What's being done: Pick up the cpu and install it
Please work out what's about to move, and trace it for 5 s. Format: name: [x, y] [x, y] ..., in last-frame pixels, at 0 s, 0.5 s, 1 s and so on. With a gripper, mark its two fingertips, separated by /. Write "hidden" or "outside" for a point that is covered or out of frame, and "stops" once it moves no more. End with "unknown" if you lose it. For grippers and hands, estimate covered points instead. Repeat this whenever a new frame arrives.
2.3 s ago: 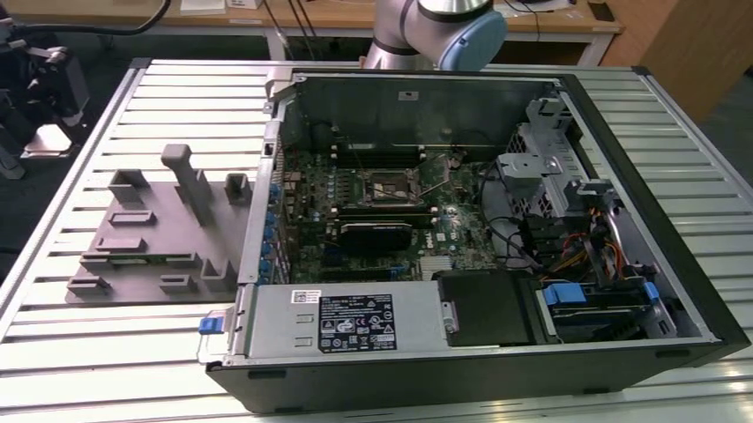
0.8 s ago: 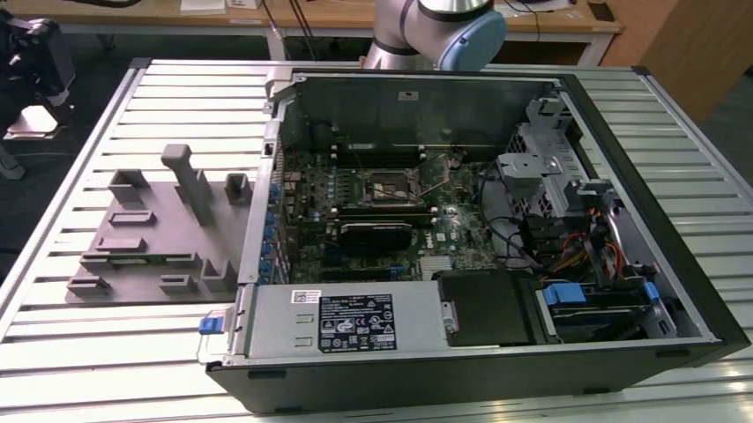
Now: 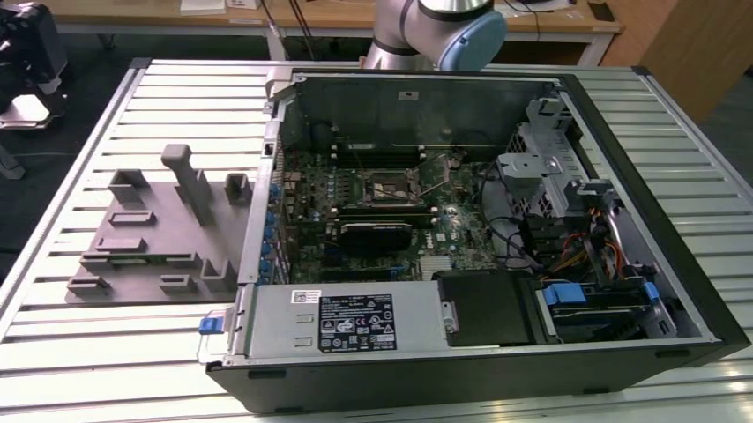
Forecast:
silver square CPU: [23, 112] [20, 106] [16, 101] [12, 95] [6, 87] [0, 79] [0, 71] [0, 65] stops
gripper: [60, 110]/[15, 111] [56, 104]/[10, 105] [53, 100]/[7, 101] [49, 94]/[2, 95] [43, 86]/outside [37, 77]/outside [31, 69]/outside [27, 62]/outside [26, 62]/outside [27, 61]/outside [33, 62]/outside

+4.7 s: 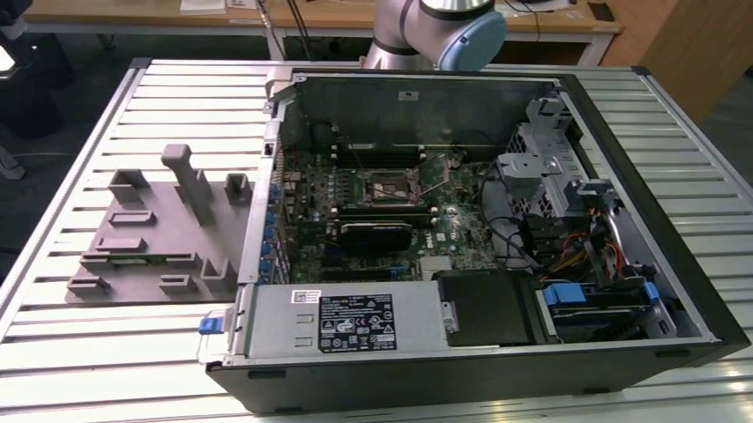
silver square CPU: [0, 62] [5, 62] [10, 62] [15, 62] [20, 62] [28, 63] [37, 63] [47, 63] [56, 63] [65, 63] [74, 63]
gripper: [29, 62]/outside [36, 62]/outside [43, 62]/outside [51, 62]/[1, 63] [59, 62]/[9, 63] [67, 62]/[17, 63] [75, 62]/[25, 63] [83, 62]/[34, 63] [93, 62]/[43, 63] [102, 62]/[53, 63] [113, 62]/[63, 63]

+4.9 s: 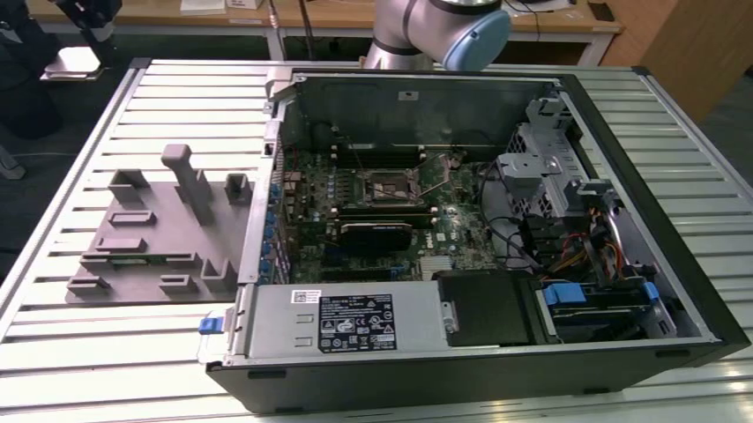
silver square CPU: [72, 63] [84, 63] [97, 63] [107, 63] [117, 63] [124, 63] [134, 63] [144, 63] [154, 63] [162, 63] [171, 63]
gripper: [110, 62]/[61, 63] [121, 62]/[72, 63] [132, 62]/[83, 63] [141, 62]/[93, 64] [150, 63]/[101, 64] [159, 63]/[111, 64] [168, 63]/[119, 64] [176, 63]/[128, 64] [184, 63]/[136, 64] [193, 63]/[144, 64] [200, 63]/[152, 64]

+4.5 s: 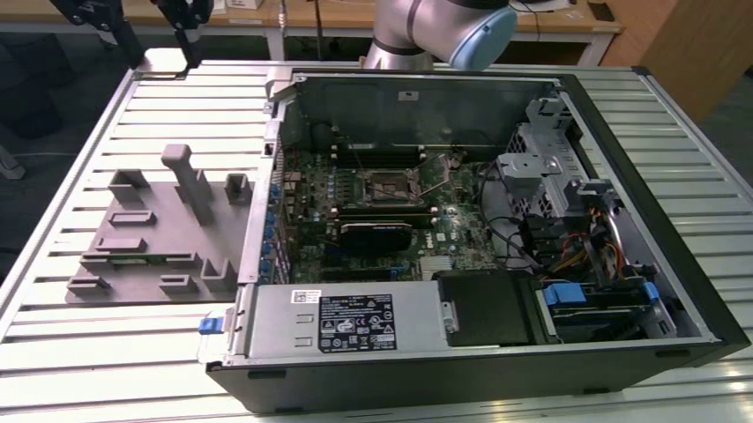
silver square CPU: [162, 63] [171, 63] [180, 63] [189, 63] [198, 63] [208, 63] [216, 63] [225, 63] [235, 63] [245, 63] [254, 63]
gripper: [193, 63]/[144, 64] [200, 63]/[152, 64] [209, 63]/[161, 64] [218, 63]/[170, 64] [228, 63]/[180, 64] [237, 63]/[189, 64] [246, 63]/[198, 64] [255, 63]/[207, 64] [264, 63]/[216, 64] [272, 63]/[226, 64] [281, 64]/[234, 65]

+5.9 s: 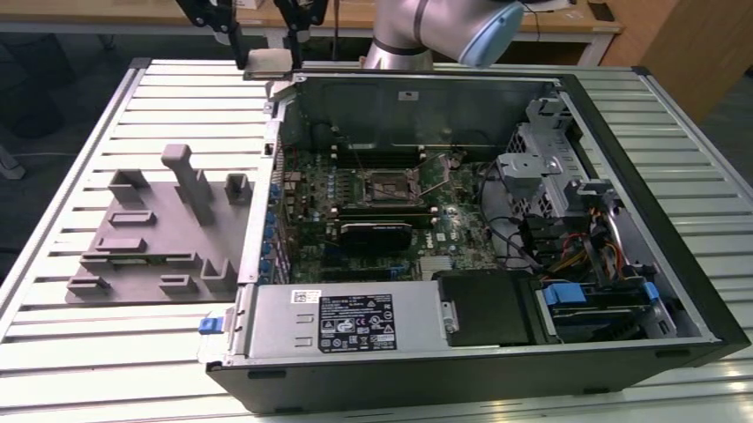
silver square CPU: [269, 63] [280, 63] [289, 63] [298, 63] [306, 63] [314, 63] [328, 63] [343, 64] [349, 67] [356, 69] [363, 72]
gripper: [296, 64]/[250, 65] [305, 64]/[258, 65] [314, 64]/[268, 65] [322, 64]/[276, 65] [331, 64]/[285, 65] [340, 64]/[294, 65] [357, 64]/[311, 65] [366, 64]/[321, 65] [373, 65]/[328, 66] [380, 69]/[335, 70] [386, 71]/[342, 72]

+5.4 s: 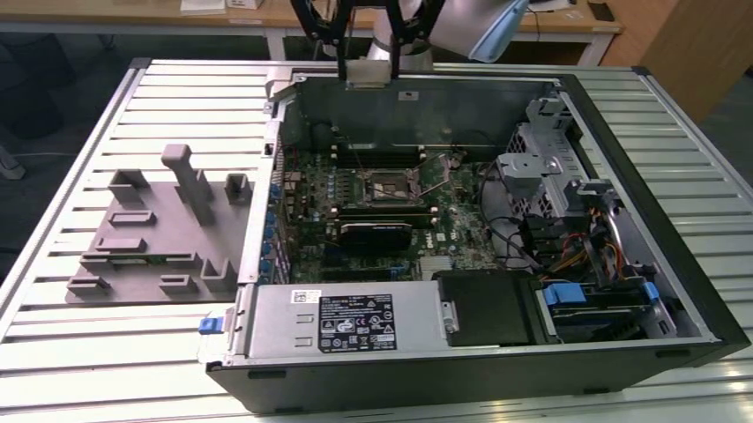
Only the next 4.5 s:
silver square CPU: [368, 74] [373, 78] [378, 83] [382, 86] [387, 89] [392, 92] [396, 94] [401, 96] [405, 99] [409, 101]
gripper: [390, 74]/[346, 75] [395, 80]/[352, 81] [399, 84]/[356, 84] [403, 87]/[360, 87] [407, 90]/[366, 91] [412, 93]/[370, 93] [416, 95]/[375, 96] [420, 97]/[379, 98] [424, 99]/[384, 100] [428, 102]/[388, 103]

